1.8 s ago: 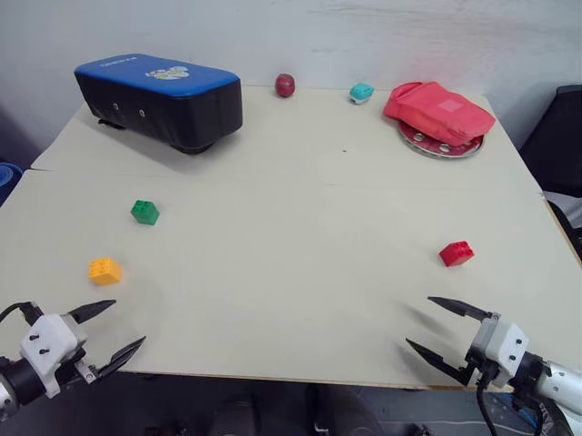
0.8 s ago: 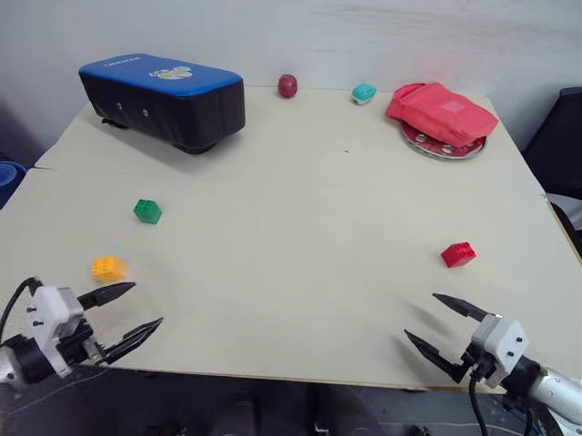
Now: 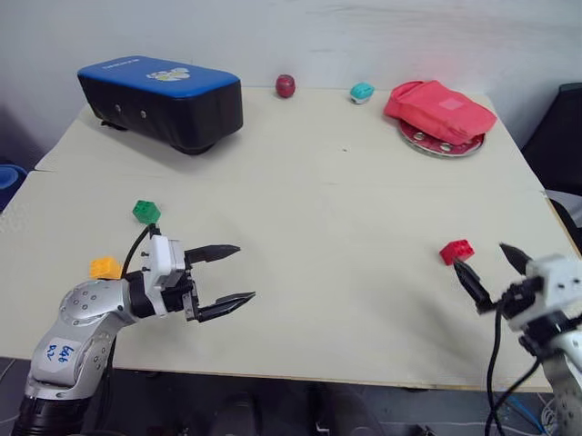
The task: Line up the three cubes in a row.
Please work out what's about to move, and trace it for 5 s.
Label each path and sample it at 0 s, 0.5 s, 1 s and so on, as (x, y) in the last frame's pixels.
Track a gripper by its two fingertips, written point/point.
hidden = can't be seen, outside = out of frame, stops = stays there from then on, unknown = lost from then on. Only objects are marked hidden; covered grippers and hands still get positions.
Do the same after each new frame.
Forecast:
red cube: (457, 253) (466, 253) (413, 236) (353, 257) (326, 276) (324, 276) (326, 276) stops
green cube: (146, 213) (150, 208) (140, 213) (145, 210) (148, 208) (144, 210) (148, 208) (147, 208) (148, 208) (149, 207) (219, 236)
left gripper: (241, 249)/(256, 292) (242, 252)/(258, 295) (230, 250)/(248, 293) (213, 261)/(232, 303) (203, 271)/(224, 312) (158, 290)/(185, 324) (51, 303)/(79, 315) (52, 248)/(84, 249) (119, 194)/(153, 199) (142, 197)/(171, 203) (231, 233)/(241, 245)
right gripper: (499, 243)/(454, 259) (474, 233)/(435, 238) (413, 224)/(391, 238) (349, 247)/(340, 269) (320, 262)/(317, 289) (341, 248)/(338, 288) (382, 243)/(372, 288) (381, 230)/(366, 277) (369, 225)/(352, 274) (372, 223)/(354, 271) (395, 247)/(381, 296)

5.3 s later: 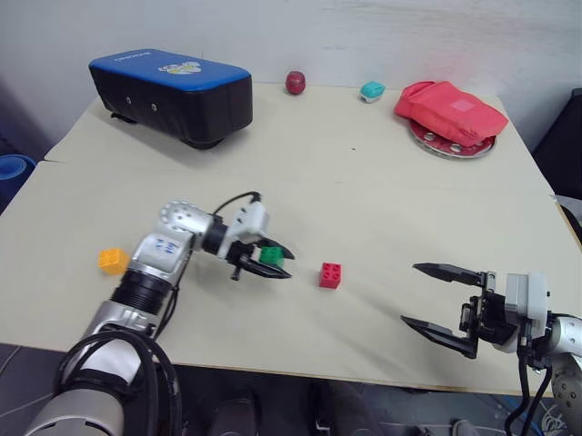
green cube: (271, 258) (281, 264) (284, 268) (287, 272) (281, 274) stops
yellow cube: (114, 261) (113, 262) (115, 261) (117, 259) (108, 263) (114, 262) (108, 265) (122, 265) (182, 268) (217, 266) (233, 271)
left gripper: (295, 258)/(292, 276) (300, 258)/(298, 279) (299, 256)/(298, 281) (298, 253)/(297, 282) (181, 253)/(203, 287) (33, 304)/(85, 312) (54, 261)/(100, 255) (111, 264)/(143, 263) (184, 260)/(196, 277) (226, 257)/(227, 278) (242, 261)/(244, 282)
right gripper: (412, 265)/(400, 316) (408, 262)/(393, 313) (403, 259)/(387, 309) (399, 255)/(380, 305) (377, 249)/(364, 302) (365, 249)/(357, 305) (357, 248)/(351, 303) (354, 252)/(348, 307) (367, 254)/(360, 307) (380, 258)/(369, 312) (388, 265)/(374, 319)

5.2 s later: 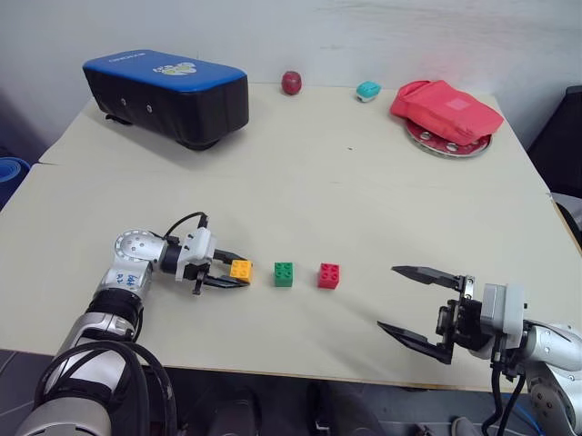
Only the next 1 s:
left gripper: (249, 263)/(250, 283) (230, 265)/(227, 294) (166, 261)/(171, 304)
right gripper: (391, 268)/(376, 322) (392, 274)/(379, 328) (413, 285)/(406, 338)

